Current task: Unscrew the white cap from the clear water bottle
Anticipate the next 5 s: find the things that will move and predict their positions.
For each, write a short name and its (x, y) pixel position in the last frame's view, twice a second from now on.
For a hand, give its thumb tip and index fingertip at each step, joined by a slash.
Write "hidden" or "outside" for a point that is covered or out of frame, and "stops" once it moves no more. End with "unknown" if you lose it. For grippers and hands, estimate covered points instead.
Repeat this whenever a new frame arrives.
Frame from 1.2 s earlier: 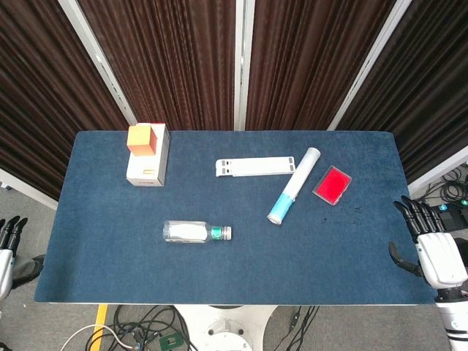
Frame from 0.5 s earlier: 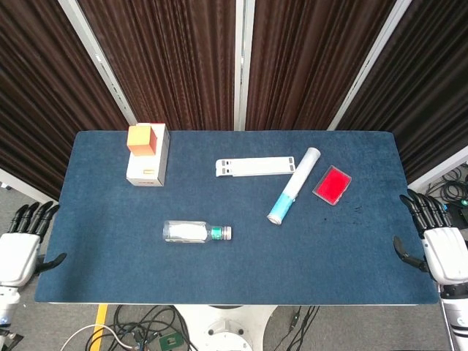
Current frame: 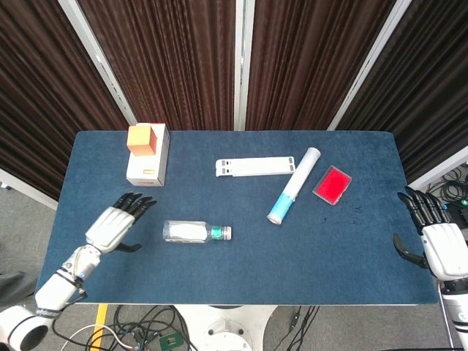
clear water bottle: (195, 232) (195, 232) (195, 232) (200, 231) (215, 231) (219, 234) (222, 233) stops
white bottle cap: (227, 233) (227, 233) (227, 233) (230, 226) (250, 224) (254, 229) (257, 228) stops
left robot hand: (140, 246)/(156, 201) (175, 249)/(192, 210) (183, 246)/(194, 215) (189, 243)/(195, 219) (210, 245)/(213, 217) (214, 247)/(217, 221) stops
right robot hand: (395, 235)/(398, 193) (395, 235)/(398, 194) (396, 236)/(399, 195) (380, 235)/(378, 193) (308, 238)/(290, 208) (282, 241)/(262, 214) (279, 243)/(259, 217) (276, 248)/(254, 221) (274, 250)/(252, 224) (272, 238)/(253, 212) (267, 235)/(252, 213)

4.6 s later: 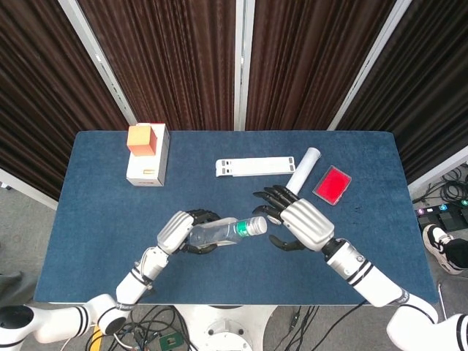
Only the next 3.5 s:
clear water bottle: (223, 232) (222, 232) (221, 232) (213, 230) (192, 224) (181, 222) stops
white bottle cap: (259, 226) (258, 226) (260, 224) (269, 218) (279, 222) (277, 232) (269, 240) (265, 244)
left robot hand: (217, 245)/(220, 219) (216, 245)/(219, 219) (215, 245)/(218, 219) (206, 243)/(210, 217) (181, 240)/(191, 208) (147, 235)/(154, 197) (118, 234)/(118, 191) (108, 235)/(105, 191)
right robot hand: (269, 236)/(252, 212) (266, 235)/(252, 213) (265, 233)/(253, 213) (271, 228)/(263, 209) (281, 232)/(273, 214) (280, 239)/(271, 223) (277, 241)/(261, 221) (279, 239)/(257, 212)

